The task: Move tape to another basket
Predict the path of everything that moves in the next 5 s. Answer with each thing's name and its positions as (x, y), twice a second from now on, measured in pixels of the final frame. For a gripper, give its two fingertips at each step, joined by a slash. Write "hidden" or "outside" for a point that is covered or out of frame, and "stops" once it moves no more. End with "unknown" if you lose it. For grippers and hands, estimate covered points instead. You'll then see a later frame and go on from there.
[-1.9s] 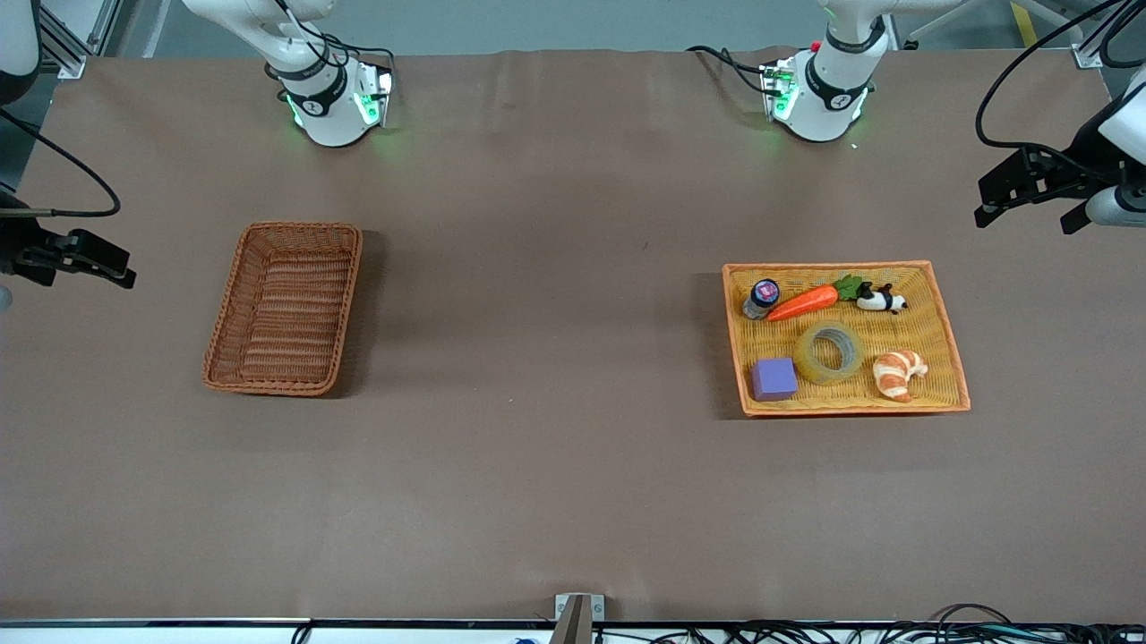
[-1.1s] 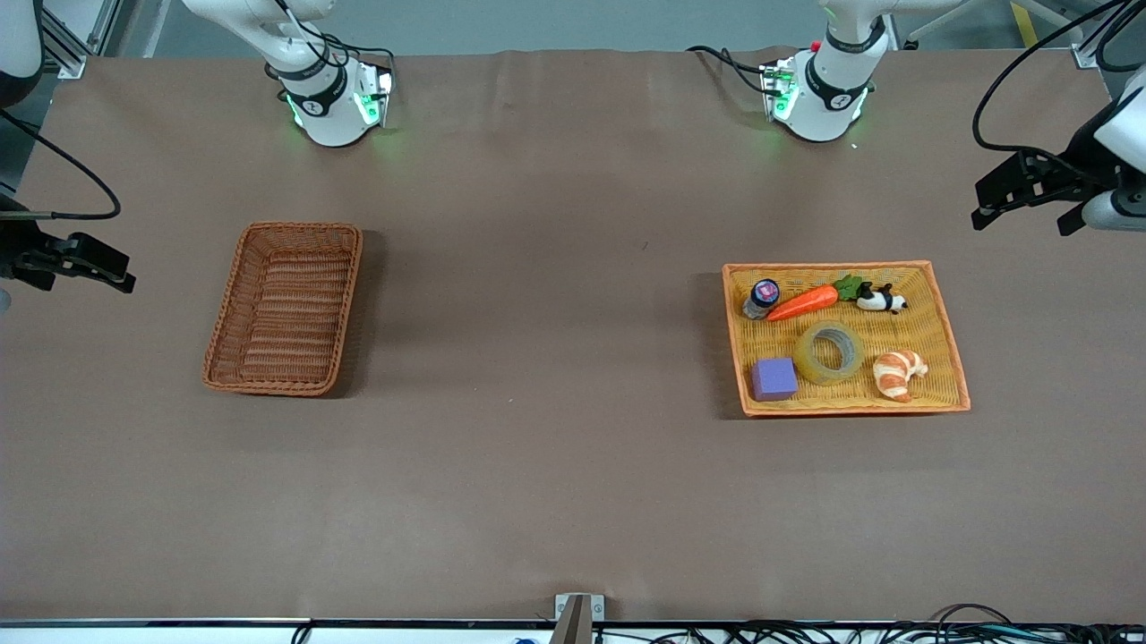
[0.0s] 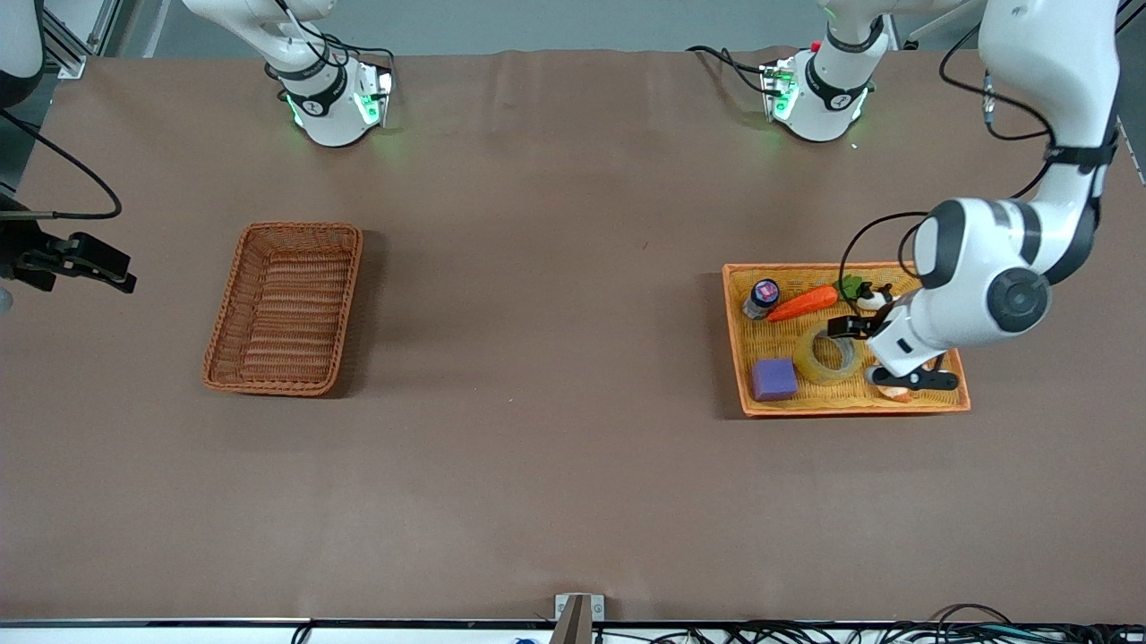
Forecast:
yellowish tape roll: (827, 354) (827, 354) (827, 354) (826, 349) (737, 330) (649, 312) (558, 296) (520, 297) stops
robot's left gripper: (834, 333)/(884, 337) (819, 346)/(865, 349) (827, 345)/(861, 347) (848, 349)/(859, 350) (846, 330)/(859, 331) (716, 312)/(729, 314) (580, 288)/(592, 289) (539, 295)/(549, 297) (514, 303)/(543, 308) (534, 286)/(588, 289) (681, 310)/(746, 316)
robot's right gripper: (55, 284)/(129, 286) (55, 284)/(129, 286) (54, 284)/(129, 286) (55, 284)/(129, 286) (55, 284)/(129, 286) (55, 284)/(129, 286) (49, 283)/(123, 286) (48, 285)/(123, 287) (168, 315)/(238, 312) (365, 335)/(423, 336) (450, 328)/(500, 325)

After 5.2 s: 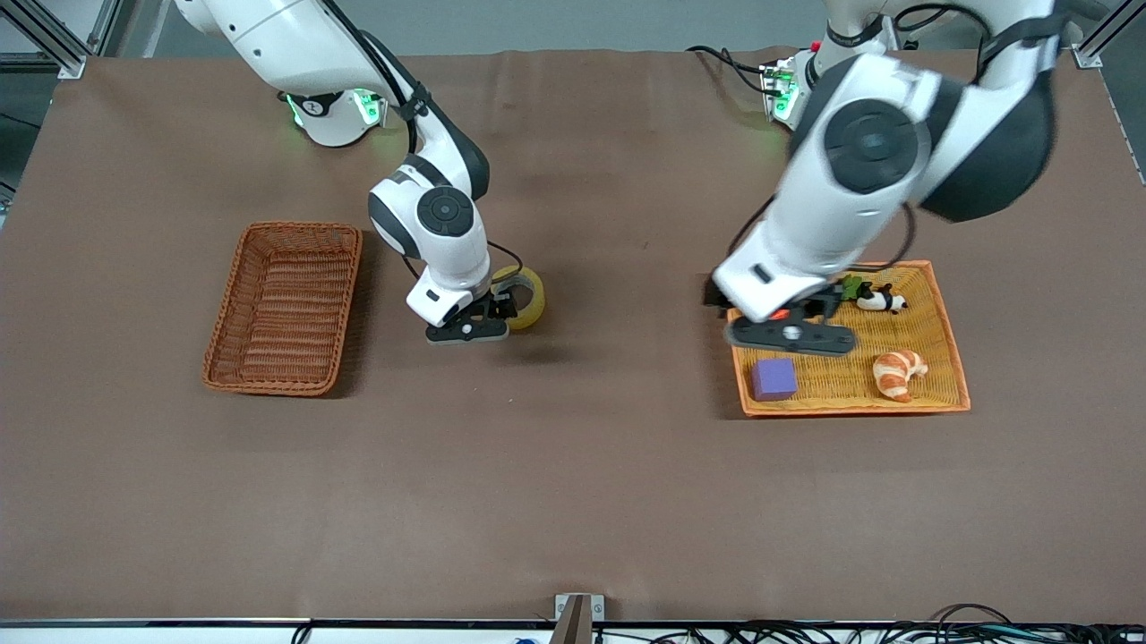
yellowish tape roll: (516, 297) (516, 297) (516, 297) (516, 297) (517, 297) (448, 305) (369, 314) (293, 321) (285, 301) (295, 303) (294, 306)
robot's left gripper: (726, 312)/(794, 320) (869, 312)/(945, 322) (964, 295)/(1040, 310) (952, 286)/(1023, 293) (945, 286)/(1018, 290) (952, 279)/(1027, 283) (953, 275)/(1028, 279) (952, 273)/(1028, 278) stops
robot's right gripper: (451, 328)/(499, 323) (462, 316)/(509, 309) (474, 295)/(520, 286) (477, 296)/(521, 286) (484, 298)/(509, 292) (474, 307)/(485, 305) (371, 335)/(385, 334) (249, 330)/(262, 328) (251, 308)/(263, 306) (255, 312)/(280, 308) (179, 339)/(237, 338)

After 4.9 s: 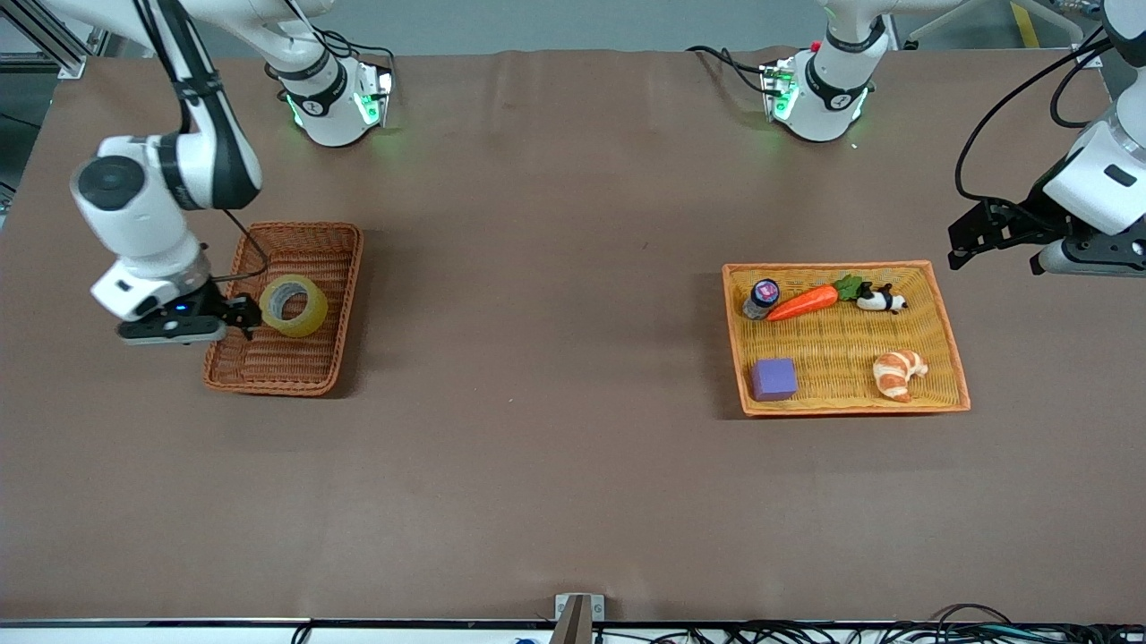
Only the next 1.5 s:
robot's right gripper: (191, 340)/(248, 335) (105, 305)/(168, 317) (39, 238)/(116, 251) (40, 248)/(116, 257)

